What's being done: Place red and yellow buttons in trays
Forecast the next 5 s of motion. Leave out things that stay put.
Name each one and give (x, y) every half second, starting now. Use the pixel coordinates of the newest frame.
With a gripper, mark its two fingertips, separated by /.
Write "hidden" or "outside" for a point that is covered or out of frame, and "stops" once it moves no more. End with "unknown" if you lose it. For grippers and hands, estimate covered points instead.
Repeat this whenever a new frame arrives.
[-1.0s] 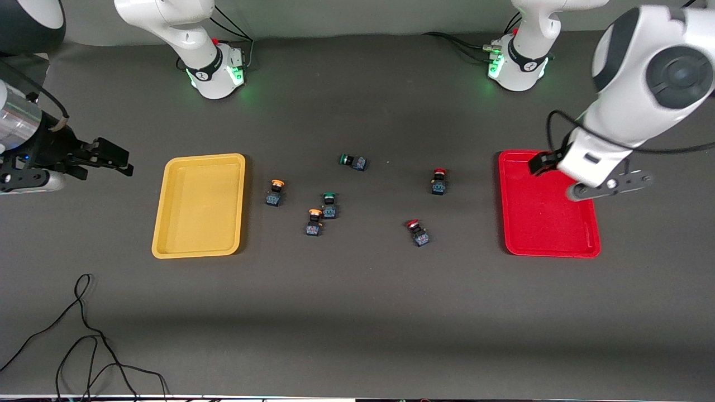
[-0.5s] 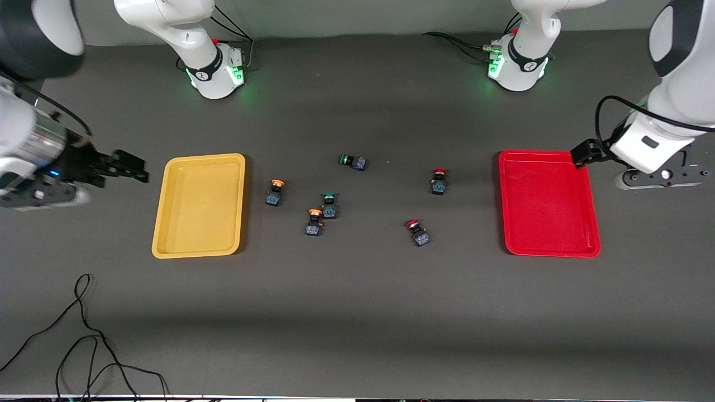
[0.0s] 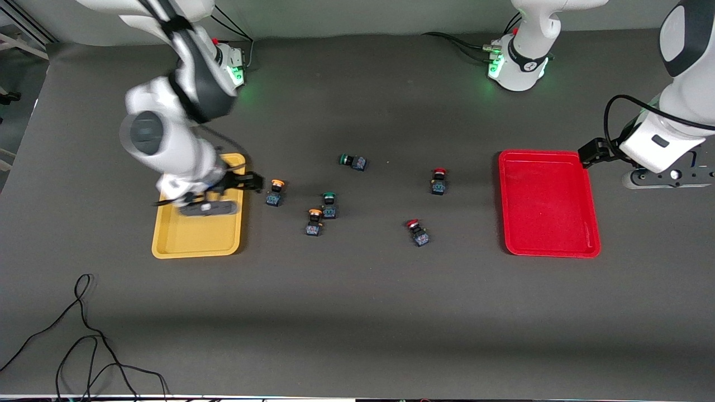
yellow-capped button: (275, 193) (275, 193) (275, 193) (269, 194) (201, 199) (198, 200) (196, 201) (195, 201) (195, 201) (195, 201) hidden
yellow-capped button: (314, 222) (314, 222) (314, 222) (314, 222) (314, 222) (314, 222) (314, 222) (313, 223) (312, 224) (311, 224) (281, 227)
red-capped button: (439, 181) (439, 181) (439, 181) hidden hidden hidden (577, 195) hidden hidden hidden (571, 190)
robot's left gripper: (585, 165)/(631, 162) (528, 171)/(569, 166) (450, 185)/(483, 183) (423, 188)/(450, 186) (425, 189)/(437, 188) (475, 194)/(490, 193) (570, 204)/(586, 204) (569, 196)/(583, 195) (567, 193)/(592, 188) (529, 204)/(564, 194) (429, 241)/(457, 224)
robot's right gripper: (225, 192)/(258, 190) (253, 195)/(280, 195) (261, 196)/(281, 197) (262, 199)/(273, 199) (197, 201)/(209, 201) (200, 206)/(228, 205) (250, 211)/(281, 212) (287, 224)/(315, 227) (296, 227)/(322, 229) (304, 230)/(316, 232) (276, 234)/(290, 236)

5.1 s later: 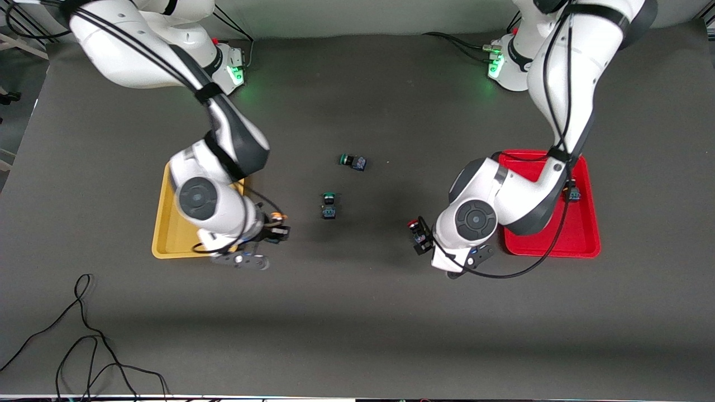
yellow-capped button: (276, 228) (231, 237) (220, 232) (216, 229) stops
red-capped button: (418, 232) (418, 232) hidden hidden hidden hidden (526, 201) stops
robot's left gripper: (425, 245)/(452, 228) (409, 251)/(432, 236) (409, 239)/(421, 231) (442, 223)/(456, 215) (512, 209)/(527, 203) (515, 204)/(529, 200) (524, 201)/(557, 194) (560, 187)/(603, 180) (609, 180)/(655, 174) stops
robot's right gripper: (268, 235)/(282, 237) (226, 242)/(240, 243) (213, 237)/(226, 237) (209, 235)/(221, 234) (195, 234)/(218, 233) (175, 231)/(206, 230) (141, 226)/(177, 226) (124, 219)/(162, 218) (108, 213)/(147, 211) (89, 206)/(129, 202) (93, 199)/(133, 194)

